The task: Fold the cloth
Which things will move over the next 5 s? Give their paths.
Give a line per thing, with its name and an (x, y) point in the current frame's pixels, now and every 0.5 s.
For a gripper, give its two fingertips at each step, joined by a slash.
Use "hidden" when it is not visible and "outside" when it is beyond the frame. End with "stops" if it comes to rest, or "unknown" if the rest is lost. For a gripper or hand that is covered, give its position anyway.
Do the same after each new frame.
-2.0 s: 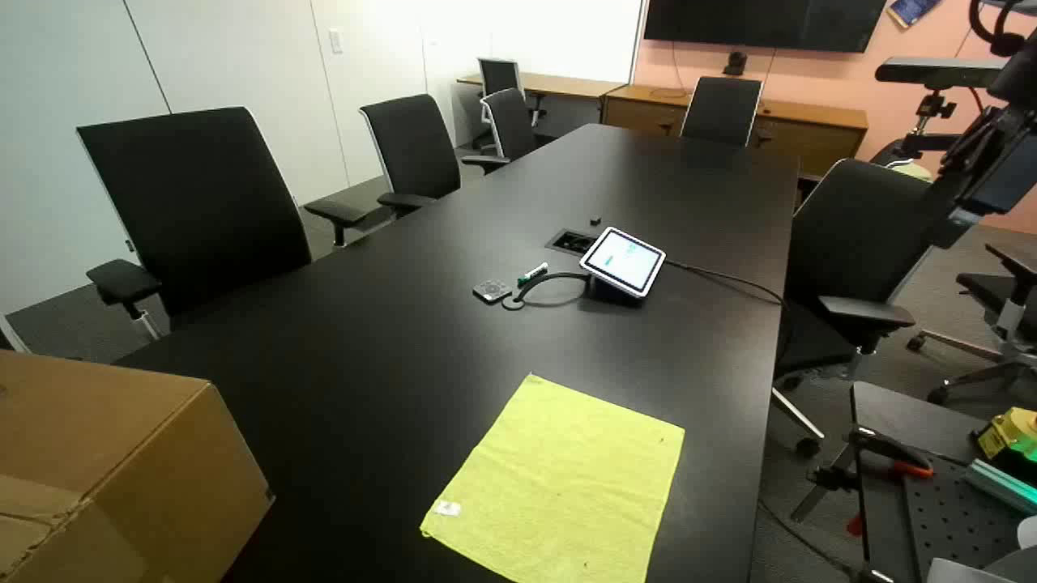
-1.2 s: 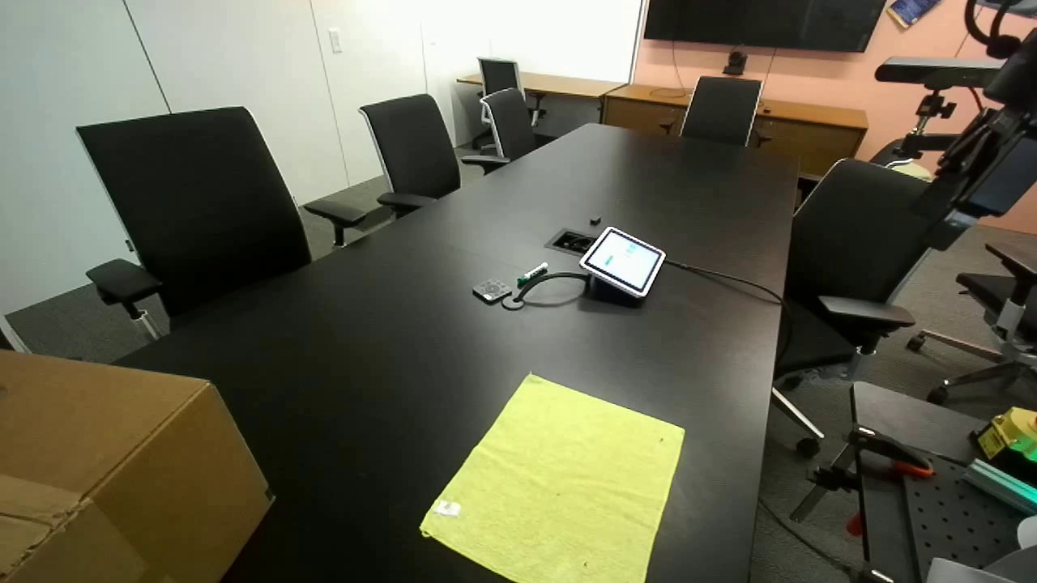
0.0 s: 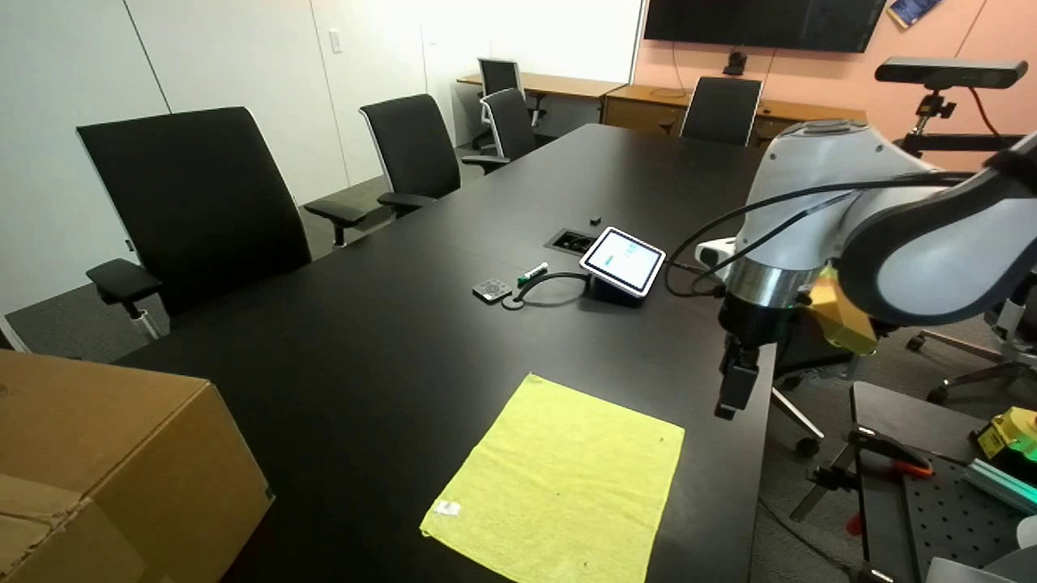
yellow cloth: (564, 491) (564, 491) (564, 491) (564, 491) (564, 490) (567, 488) (568, 483) (563, 477) (559, 472) (551, 468) (541, 469)
gripper: (725, 371)/(723, 413) (669, 422)/(664, 462) (658, 438)/(651, 475) (658, 432)/(651, 467) (653, 440)/(649, 466) (648, 450)/(647, 455) (647, 437)/(646, 440) (630, 416)/(629, 419) (612, 400)/(611, 403) (592, 379)/(590, 382) (552, 376)/(550, 379)

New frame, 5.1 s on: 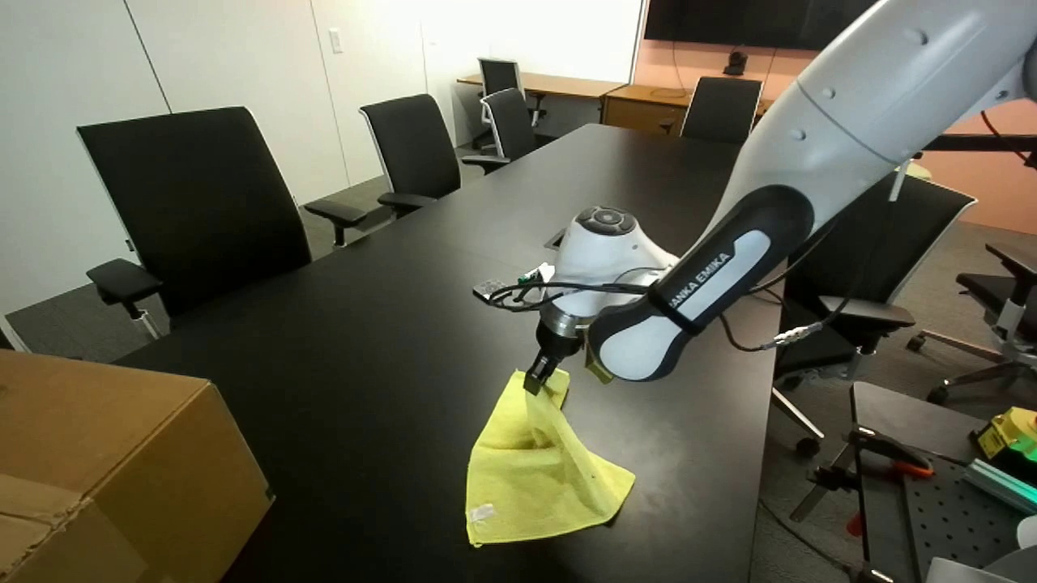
gripper: (543, 380)/(540, 383) (522, 376)/(509, 388) (524, 360)/(493, 388) (571, 398)/(541, 434) (609, 442)/(582, 484) (623, 477)/(614, 530) (621, 463)/(633, 517) (611, 450)/(633, 501) (596, 447)/(618, 495) (591, 441)/(612, 488) (592, 441)/(611, 483)

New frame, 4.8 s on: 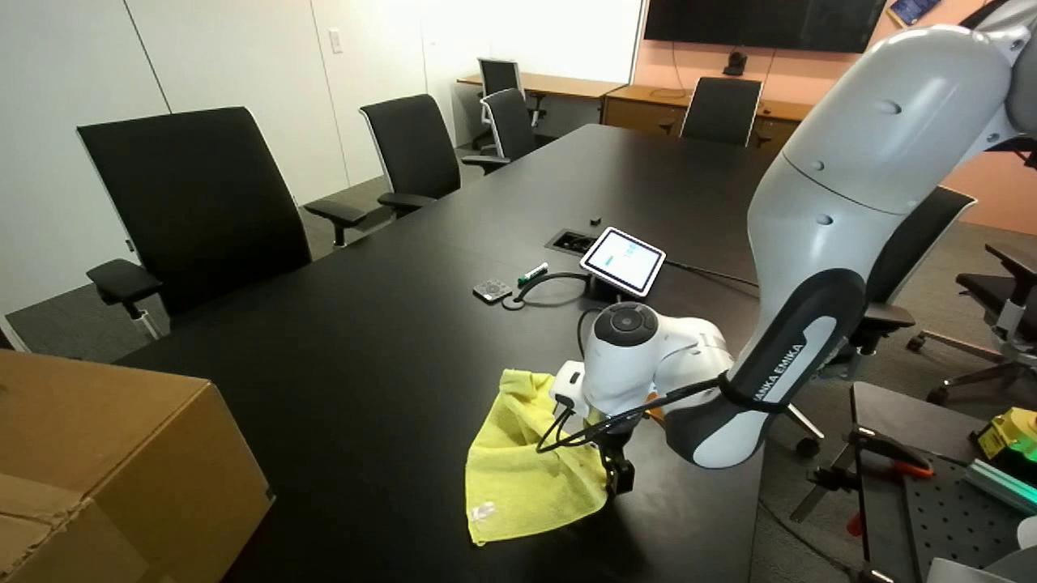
yellow cloth: (531, 466) (531, 465) (531, 463) (530, 463) (524, 460) (514, 462) (505, 467) stops
gripper: (591, 439)/(611, 484) (597, 448)/(609, 473) (606, 453)/(607, 455) (600, 451)/(600, 452) (570, 434)/(571, 435) (523, 449)/(523, 450) (483, 470)/(482, 472) (468, 439)/(456, 464) (545, 380)/(520, 430) (658, 310)/(629, 358) (747, 258)/(712, 298)

